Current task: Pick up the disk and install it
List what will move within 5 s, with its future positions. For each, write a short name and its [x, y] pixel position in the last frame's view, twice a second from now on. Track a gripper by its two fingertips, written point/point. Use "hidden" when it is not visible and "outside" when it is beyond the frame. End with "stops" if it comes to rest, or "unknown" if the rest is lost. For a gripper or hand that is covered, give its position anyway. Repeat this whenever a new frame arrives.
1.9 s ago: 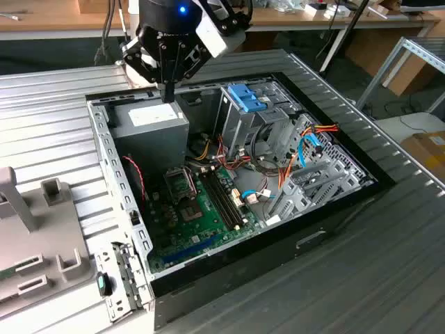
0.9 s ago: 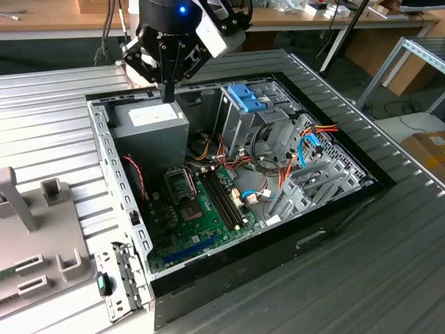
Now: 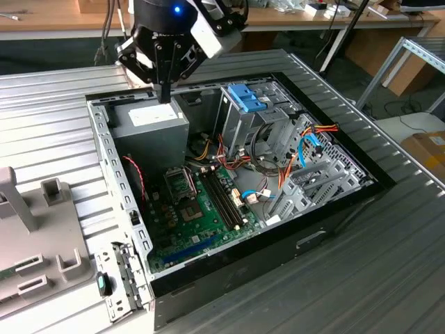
gripper: [166, 101]/[166, 101] [159, 103]/[159, 103] [152, 104]/[151, 104] [151, 104]/[151, 104] [151, 104]/[151, 104] [148, 105]/[148, 105] [144, 105]/[144, 105] [144, 105]/[143, 105] [143, 106]/[142, 106] [139, 106]/[138, 106] [135, 107]/[134, 107]

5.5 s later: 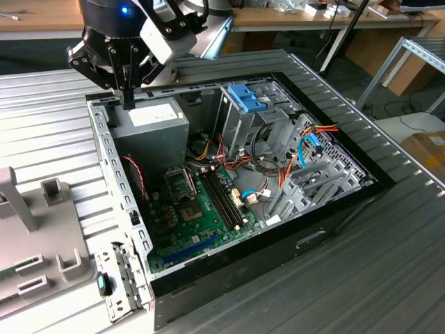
gripper: [130, 108]/[129, 108] [125, 109]/[124, 109] [120, 110]/[119, 110] [114, 111]/[114, 111] [107, 112]/[107, 112] [101, 113]/[101, 113] [92, 115]/[91, 115] [85, 116]/[85, 116] [76, 118]/[75, 118] [69, 119]/[69, 119] [61, 120]/[61, 120]

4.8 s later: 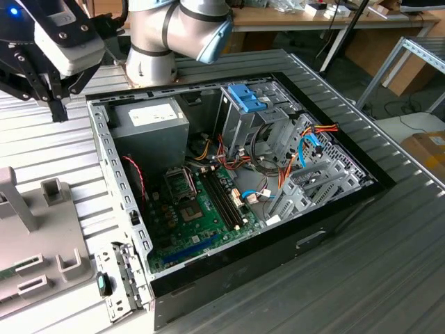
gripper: [64, 120]/[63, 120] [59, 121]/[59, 121] [59, 121]/[58, 121] [55, 122]/[54, 122] [46, 123]/[45, 123] [34, 126]/[33, 126] [19, 129]/[18, 129] [10, 130]/[10, 130] [2, 132]/[2, 132] outside outside

